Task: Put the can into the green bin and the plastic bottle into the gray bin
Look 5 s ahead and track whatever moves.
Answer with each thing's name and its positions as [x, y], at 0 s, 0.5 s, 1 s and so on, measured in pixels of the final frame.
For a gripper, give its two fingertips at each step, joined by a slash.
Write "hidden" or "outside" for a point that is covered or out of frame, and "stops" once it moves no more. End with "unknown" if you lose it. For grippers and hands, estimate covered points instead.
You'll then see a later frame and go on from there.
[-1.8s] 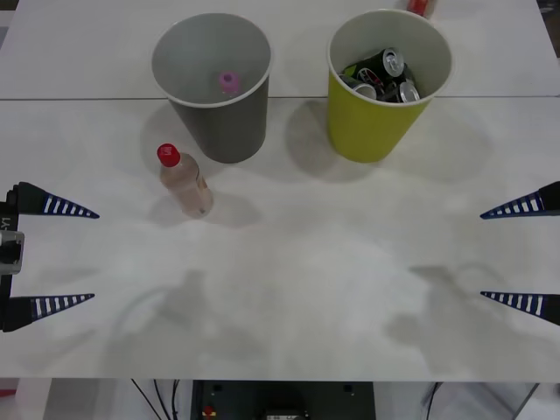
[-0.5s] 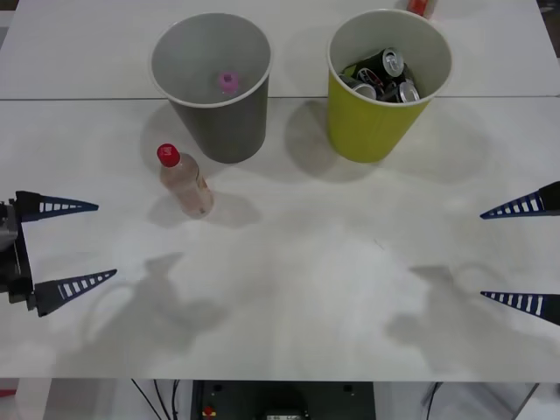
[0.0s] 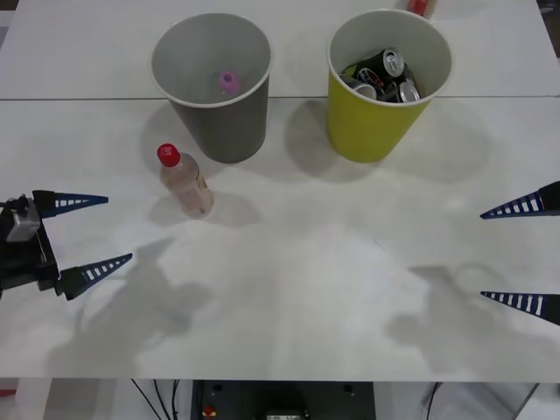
clear plastic bottle with red cap: [186, 182] [186, 182] [186, 182] [186, 182] [186, 182] [186, 182] [177, 184] [169, 185] [156, 186] [116, 183] [89, 168]
robot's left gripper: [128, 255]/[106, 204] [148, 245]/[122, 199] [163, 227]/[135, 186] [182, 217]/[151, 178] [195, 207]/[163, 169] [209, 199]/[177, 163] [211, 191]/[188, 166] [201, 183]/[195, 176] [176, 194]/[171, 186] [135, 207]/[131, 199] [96, 195]/[92, 191]

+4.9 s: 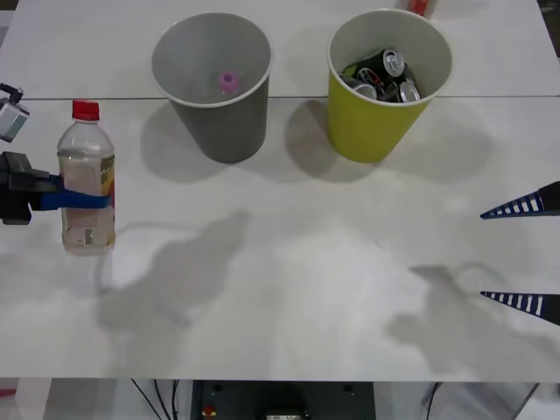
clear plastic bottle with red cap: [87, 181] [97, 132] [107, 83] [120, 35] [166, 5] [202, 15] [221, 52] [235, 84] stops
robot's left gripper: [108, 199]/[104, 194] [71, 181]/[66, 175] [92, 115]/[86, 109] [127, 54]/[120, 48] [179, 6]/outside [206, 4]/outside [211, 14]/outside [146, 40]/[113, 11] [83, 114]/[67, 65] [52, 196]/[48, 132] [49, 255]/[50, 185]

